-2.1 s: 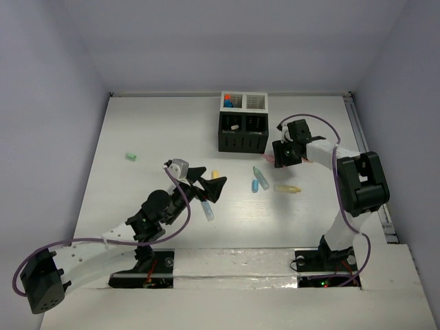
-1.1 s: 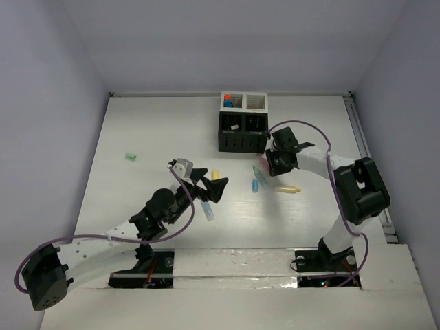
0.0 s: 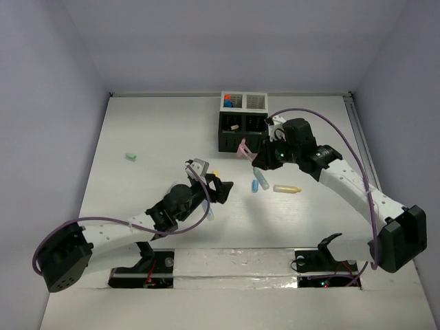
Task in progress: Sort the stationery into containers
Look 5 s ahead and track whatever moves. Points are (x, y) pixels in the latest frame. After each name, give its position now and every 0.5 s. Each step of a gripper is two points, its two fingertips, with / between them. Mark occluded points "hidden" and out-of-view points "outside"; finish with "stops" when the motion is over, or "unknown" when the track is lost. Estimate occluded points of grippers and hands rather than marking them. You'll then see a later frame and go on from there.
pink mini stapler: (246, 151) (237, 155) (232, 159) (232, 162) (232, 164) (234, 168) (235, 173) (231, 175) (226, 177) (221, 181) (219, 177)
robot's left gripper: (216, 175)/(232, 182) (217, 167)/(235, 174) (216, 162)/(233, 168) (223, 161)/(228, 163) (226, 165)/(229, 167) (234, 178)/(236, 180) (233, 181)/(236, 183) (231, 178)/(233, 179) (226, 178)/(229, 180) (219, 183)/(222, 184) (216, 182)/(219, 184)
robot's right gripper: (252, 164)/(255, 163) (242, 167)/(245, 165) (241, 173)/(243, 171) (240, 176)/(242, 175) (241, 176)/(243, 175) (242, 158)/(244, 157) (237, 159)/(239, 158) (231, 165)/(234, 164) (227, 168)/(230, 166) (221, 175)/(223, 174) (218, 174)/(221, 173)

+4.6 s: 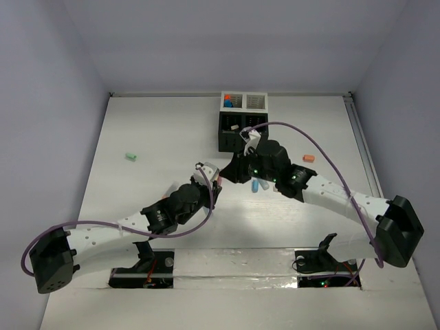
pink mini stapler: (219, 181) (219, 176) (222, 164) (230, 169) (235, 184) (234, 184) (236, 183) (243, 132) (253, 97) hidden hidden
robot's left gripper: (218, 184)/(221, 185) (217, 182)/(219, 183) (221, 172)/(224, 173) (231, 148)/(241, 153) (227, 145)/(235, 149) (215, 164)/(221, 166) (201, 172)/(208, 174) (194, 175)/(202, 176) (196, 176)/(204, 178) stops
robot's right gripper: (219, 176)/(222, 175) (218, 173)/(220, 172) (219, 161)/(222, 160) (230, 140)/(230, 140) (237, 134)/(237, 134) (231, 183)/(244, 179) (231, 181)/(237, 179) (230, 134)/(235, 133) (258, 71)/(263, 71) (254, 87)/(258, 87) (250, 89)/(265, 90)

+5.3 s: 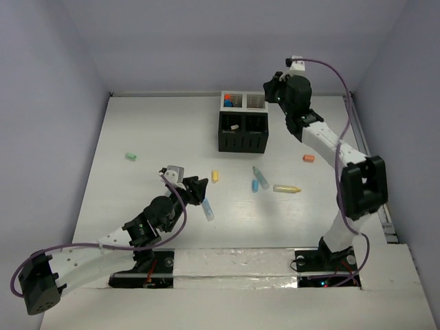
yellow highlighter: (287, 189) (287, 189) (287, 189) (287, 189) (286, 184) (285, 186) (286, 188) (284, 183) (271, 170) (228, 172) (221, 171)
robot's left gripper: (198, 176)/(206, 178) (201, 177)/(206, 178) (200, 176)/(206, 177) (199, 175)/(205, 177) (199, 176)/(204, 177) (198, 175)/(203, 177) (198, 175)/(203, 177) (204, 179)/(210, 181) (217, 186)/(227, 191) (215, 180)/(227, 185) (211, 175)/(222, 178)
robot's right gripper: (264, 84)/(264, 84) (258, 166)/(263, 165) (270, 178)/(290, 186) (279, 182)/(296, 195) (276, 171)/(291, 182) (282, 183)/(297, 188) (278, 185)/(294, 187) (285, 181)/(289, 181) (257, 160)/(262, 160) (223, 164)/(228, 163) (216, 164)/(220, 164)

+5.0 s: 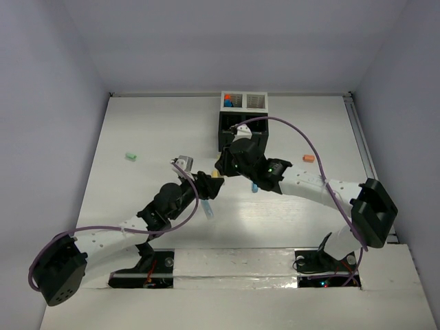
yellow highlighter: (221, 171) (214, 170) (209, 167) (199, 163) (189, 162) (189, 162) (190, 163) (193, 164) (201, 167) stops
yellow highlighter cap: (215, 176) (215, 176) (215, 176) (215, 176) (215, 176) (215, 176) hidden hidden (210, 124) (198, 134) (195, 142)
robot's left gripper: (211, 175)/(222, 178) (214, 178)/(223, 180) (216, 178)/(219, 179) (204, 171)/(207, 172) (193, 169)/(196, 169) (193, 170)/(195, 170) (194, 171)/(196, 171) (197, 173)/(199, 173) (204, 175)/(206, 176) stops
robot's right gripper: (216, 164)/(221, 164) (211, 165)/(216, 164) (210, 165)/(214, 164) (215, 160)/(223, 158) (212, 174)/(225, 172) (209, 176)/(221, 173) (214, 175)/(220, 173) (219, 172)/(223, 171) (207, 125)/(211, 125) (195, 134)/(199, 134) (193, 143)/(197, 142)

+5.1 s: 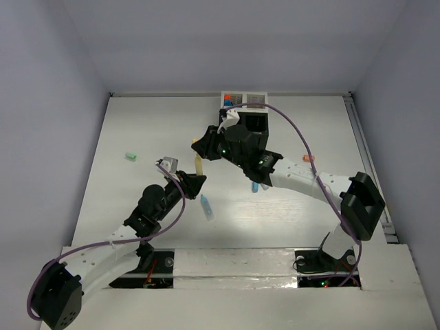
yellow highlighter: (199, 166) (198, 166) (199, 168) (201, 170) (200, 173) (200, 176) (202, 178) (203, 176) (205, 177) (208, 178) (218, 169)
yellow highlighter cap: (195, 144) (195, 148) (197, 152) (200, 156) (200, 160) (200, 163) (202, 164) (203, 163) (206, 164) (210, 165) (220, 156)
robot's left gripper: (202, 175)/(204, 175) (202, 174)/(204, 175) (201, 177)/(204, 177) (203, 179)/(206, 180) (204, 183)/(206, 183) (202, 187)/(205, 188) (205, 187)/(207, 188) (206, 185)/(208, 186) (208, 187)/(210, 187) (209, 187)/(211, 188) (217, 186)/(219, 187)
robot's right gripper: (193, 144)/(197, 144) (192, 150)/(197, 149) (193, 154)/(197, 153) (195, 158)/(199, 158) (197, 163)/(201, 162) (196, 169)/(200, 168) (197, 170)/(201, 169) (198, 168)/(202, 167) (199, 171)/(203, 170) (203, 172)/(207, 172) (211, 167)/(216, 166)

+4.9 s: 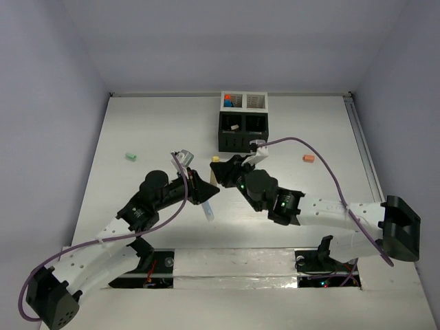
yellow highlighter: (214, 175) (235, 149) (256, 123) (255, 117) (256, 120) (257, 125) stops
yellow highlighter cap: (215, 162) (237, 134) (258, 107) hidden hidden (261, 122) stops
blue highlighter: (207, 208) (207, 208) (207, 208) (207, 208) (207, 208) (207, 208) (207, 208) (207, 206) (208, 202) (210, 169) (204, 152)
robot's left gripper: (216, 186)/(218, 187) (213, 172)/(220, 180) (208, 173)/(217, 180) (196, 165)/(211, 173) (194, 166)/(211, 173) (194, 166)/(210, 173) (175, 164)/(184, 165) (171, 166)/(180, 166) (170, 167)/(179, 166) (179, 170)/(191, 170) (192, 171)/(205, 174)
robot's right gripper: (210, 167)/(214, 167) (225, 151)/(230, 151) (257, 107)/(262, 108) (257, 96)/(262, 96) (255, 108)/(261, 108) (256, 99)/(261, 99) (220, 163)/(226, 161) (200, 207)/(213, 199) (206, 201)/(209, 199) (212, 171)/(216, 170) (201, 148)/(206, 147)

